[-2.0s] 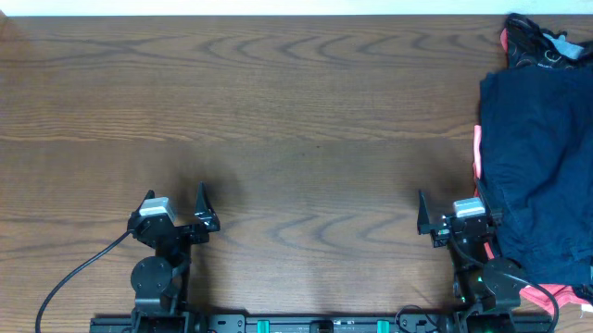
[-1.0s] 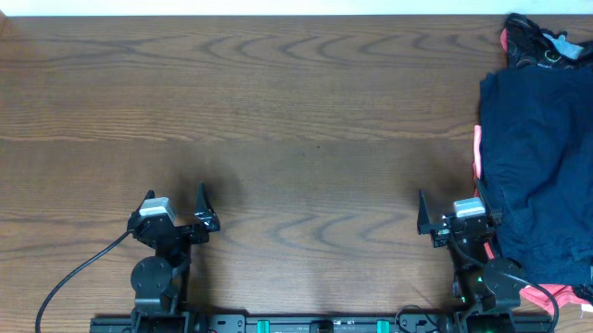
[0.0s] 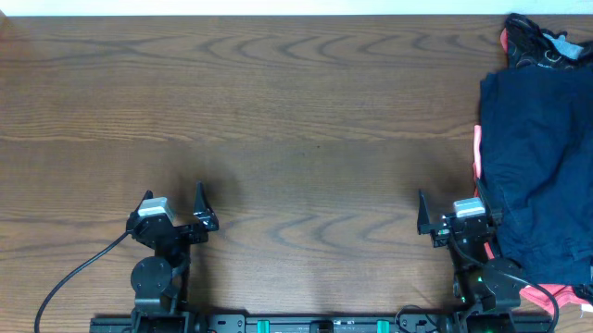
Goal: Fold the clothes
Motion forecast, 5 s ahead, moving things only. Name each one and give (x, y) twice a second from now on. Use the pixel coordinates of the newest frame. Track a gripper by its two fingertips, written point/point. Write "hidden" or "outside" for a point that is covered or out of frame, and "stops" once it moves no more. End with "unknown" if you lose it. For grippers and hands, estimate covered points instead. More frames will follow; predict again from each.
navy blue shorts: (541, 174) (541, 174) (541, 174) (541, 174) (541, 174) (532, 165) (484, 151) (437, 143) (423, 142) (409, 141) (330, 139)
robot's left gripper: (149, 192)/(198, 186) (150, 191)/(199, 184) (149, 171)/(199, 162) (158, 170)/(206, 162) (158, 170)/(206, 162) (158, 169)/(206, 161) (157, 158)/(205, 149) (192, 149)/(234, 140) (273, 189)/(307, 170) (328, 198)/(335, 193) (246, 154)/(247, 154)
robot's right gripper: (421, 190)/(473, 179) (426, 186)/(479, 178) (445, 156)/(499, 153) (471, 133)/(504, 136) (489, 150)/(496, 151) (498, 119)/(498, 119) (364, 91)/(364, 91) (321, 119)/(362, 106) (411, 126)/(460, 129) (421, 129)/(470, 133) (428, 131)/(477, 136)

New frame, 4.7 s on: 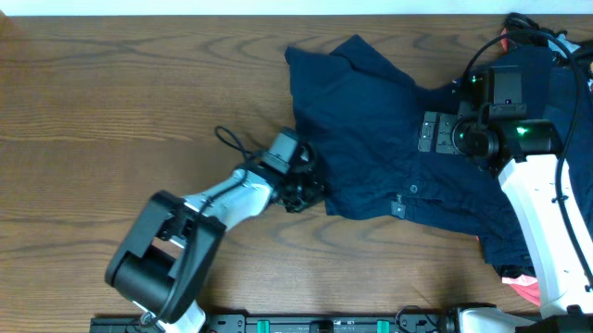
navy blue shorts: (403, 141) (281, 139) (234, 136) (229, 135) (226, 136) (227, 136) (233, 133) (254, 134) (285, 140) (301, 158) (262, 167)
robot's left gripper: (329, 193)/(330, 193) (168, 133)/(168, 132) (138, 169)/(155, 131) (187, 227)/(215, 195) (218, 243)/(253, 218) (259, 268)/(290, 236) (262, 255)/(275, 226) (258, 230)/(259, 229) (249, 220)/(250, 220) (229, 216)/(230, 215) (196, 176)/(197, 175)
robot's right gripper: (421, 130)/(470, 134) (431, 131)/(481, 136) (416, 138)/(461, 143) (379, 130)/(417, 133) (361, 122)/(387, 123) (375, 123)/(375, 123) (393, 127)/(394, 127) (403, 143)/(403, 143) (457, 154)/(457, 154) (476, 109)/(476, 109) (399, 76)/(401, 76)

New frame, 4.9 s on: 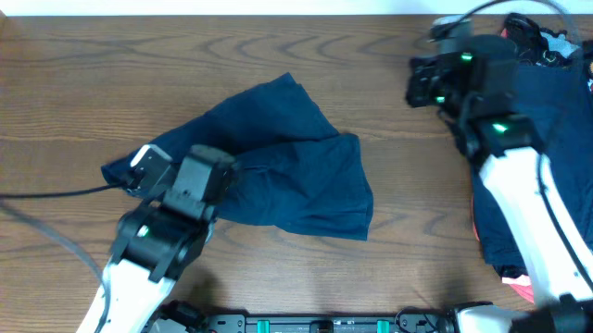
navy blue shorts: (262, 167) (262, 167) (270, 166) (282, 163) (292, 154) (295, 150) (291, 157) (289, 160) stops
robot's left gripper: (196, 176)/(197, 175) (193, 184)/(194, 183) (198, 192)/(199, 191) (198, 197)/(199, 196) (196, 196)/(196, 195) (192, 163)/(192, 162) (199, 198)/(199, 197) stops
robot's right gripper: (408, 64)/(408, 64) (352, 128)/(378, 127) (329, 135)/(354, 141) (354, 139)/(354, 139) (381, 68)/(381, 68) (363, 52)/(363, 52) (384, 127)/(393, 126) (378, 133)/(396, 131) (367, 154)/(386, 158) (368, 155)/(380, 158) (375, 156)/(375, 156)

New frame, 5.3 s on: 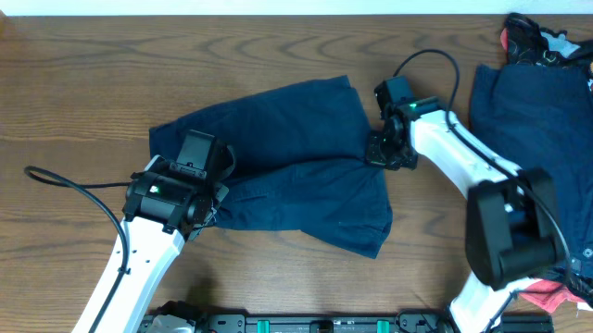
navy blue shorts: (290, 163) (289, 145) (282, 133) (268, 134) (264, 135) (264, 135) (271, 145) (258, 167) (256, 181) (280, 185) (304, 188)
robot's left gripper: (201, 202)/(202, 201) (201, 193)/(202, 192) (185, 146)/(186, 144) (144, 143)/(151, 114) (139, 175)/(164, 139) (160, 185)/(188, 155) (191, 183)/(192, 183) (183, 174)/(184, 173) (186, 162)/(186, 162) (252, 164)/(253, 164) (324, 178)/(338, 176)
robot's right gripper: (380, 162)/(380, 162) (385, 98)/(385, 98) (365, 64)/(365, 64) (328, 92)/(345, 87) (353, 140)/(372, 136) (363, 141)/(383, 137) (341, 125)/(347, 123) (269, 179)/(272, 177) (240, 202)/(249, 193) (342, 142)/(357, 138) (396, 136)/(417, 137)

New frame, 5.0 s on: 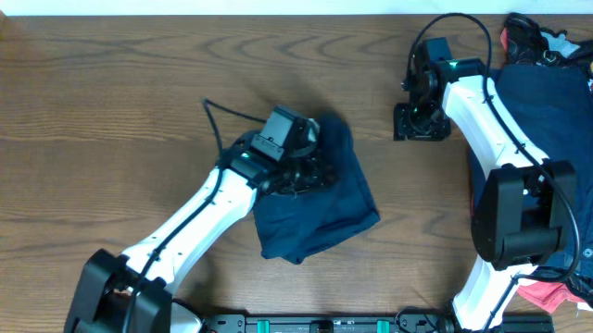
navy blue shorts: (306, 189) (314, 192) (325, 195) (336, 199) (343, 196) (350, 193) (281, 152) (136, 124) (124, 130) stops
robot's left gripper: (324, 178)/(343, 175) (248, 102)/(276, 96) (253, 152)/(274, 145) (250, 209)/(268, 201) (261, 167)/(294, 156) (307, 183)/(324, 182) (230, 145)/(231, 145) (86, 154)/(98, 135) (106, 157)/(131, 123) (168, 172)/(212, 158) (158, 201)/(211, 198)
robot's right gripper: (396, 137)/(418, 138) (362, 141)/(381, 140) (331, 208)/(349, 204) (349, 176)/(373, 172) (356, 168)/(383, 162) (364, 149)/(396, 142) (389, 156)/(421, 152) (403, 157)/(436, 154) (410, 134)/(457, 140) (452, 157)/(495, 175) (465, 180)/(519, 189)

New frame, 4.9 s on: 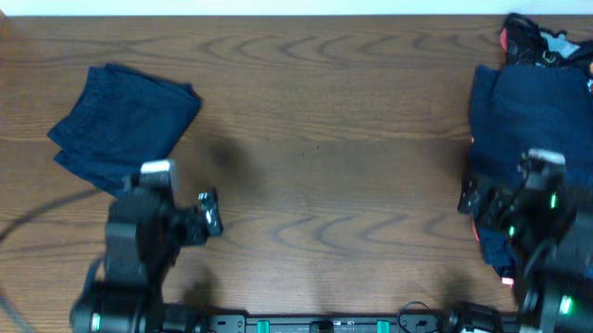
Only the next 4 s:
robot's left gripper: (162, 194)/(215, 189) (146, 216)/(201, 213) (146, 216)/(201, 213) (146, 216)/(202, 214) (146, 216)/(202, 214) (146, 216)/(202, 214) (133, 228)/(188, 219) (144, 202)/(192, 192) (145, 194)/(193, 185)
robot's right gripper: (465, 172)/(517, 182) (449, 213)/(496, 225) (441, 214)/(489, 219) (429, 184)/(482, 173) (421, 191)/(472, 179) stops

